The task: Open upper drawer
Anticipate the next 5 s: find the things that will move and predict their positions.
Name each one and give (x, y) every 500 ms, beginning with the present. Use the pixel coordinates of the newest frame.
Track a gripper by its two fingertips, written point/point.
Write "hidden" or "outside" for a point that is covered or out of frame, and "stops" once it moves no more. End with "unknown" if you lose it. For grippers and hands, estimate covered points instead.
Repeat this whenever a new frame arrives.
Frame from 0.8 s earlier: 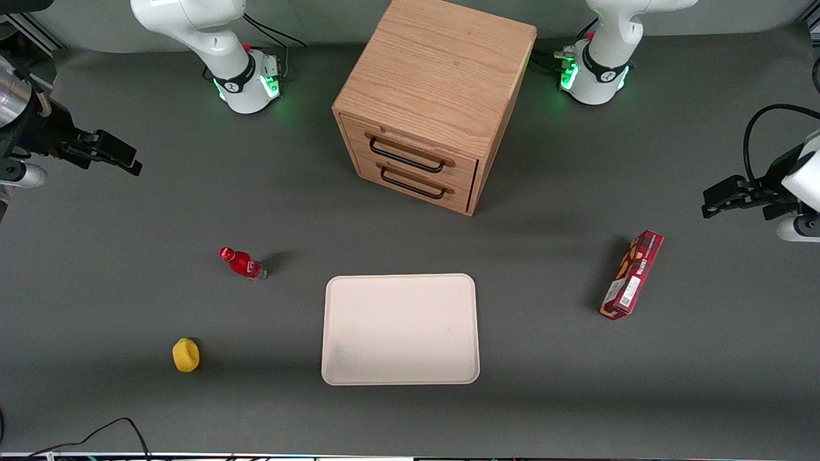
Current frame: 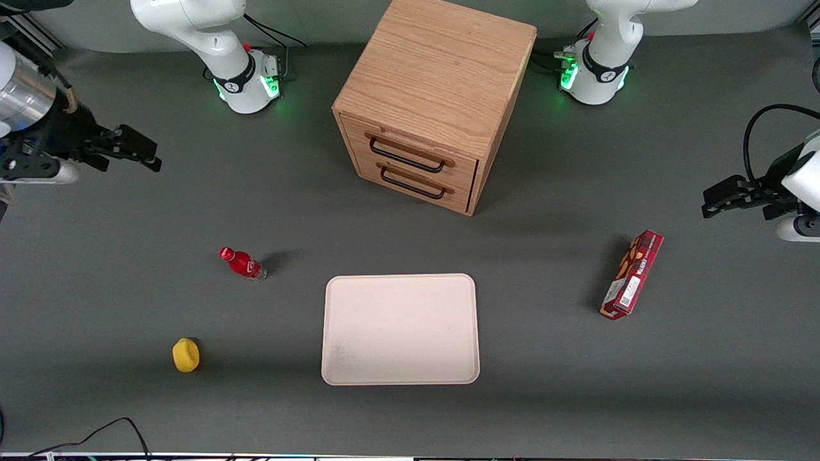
wooden upper drawer with black handle: (428, 105) (428, 105) (428, 105) (428, 105) (428, 105) (428, 105) (426, 109) (414, 134) (403, 159) (390, 187) (382, 204)
gripper: (109, 167)/(158, 168) (209, 151)/(255, 131) (325, 175)/(352, 138) (383, 189)/(405, 155) (394, 189)/(414, 155) (395, 193)/(415, 160) (397, 195)/(416, 162) (381, 228)/(403, 197) (370, 255)/(395, 225) (347, 285)/(372, 254) (333, 306)/(357, 274)

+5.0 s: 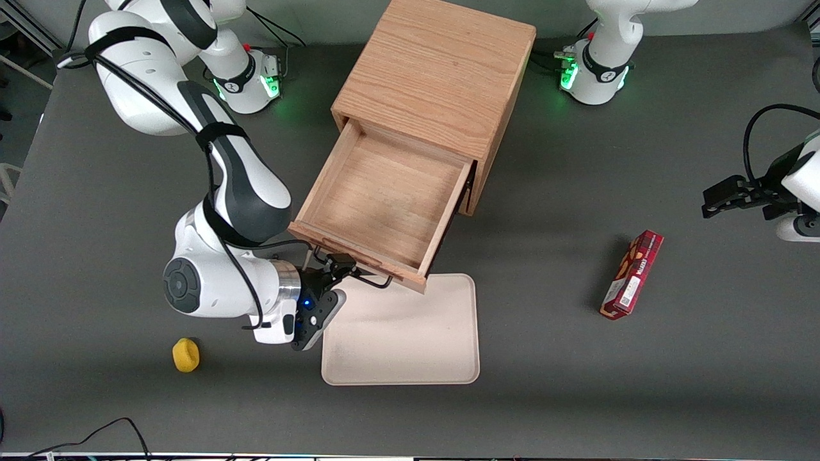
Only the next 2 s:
gripper: (334, 305)/(358, 273) (308, 319)/(336, 282) (243, 262)/(289, 234) (114, 160)/(168, 152) (129, 161)/(174, 166)

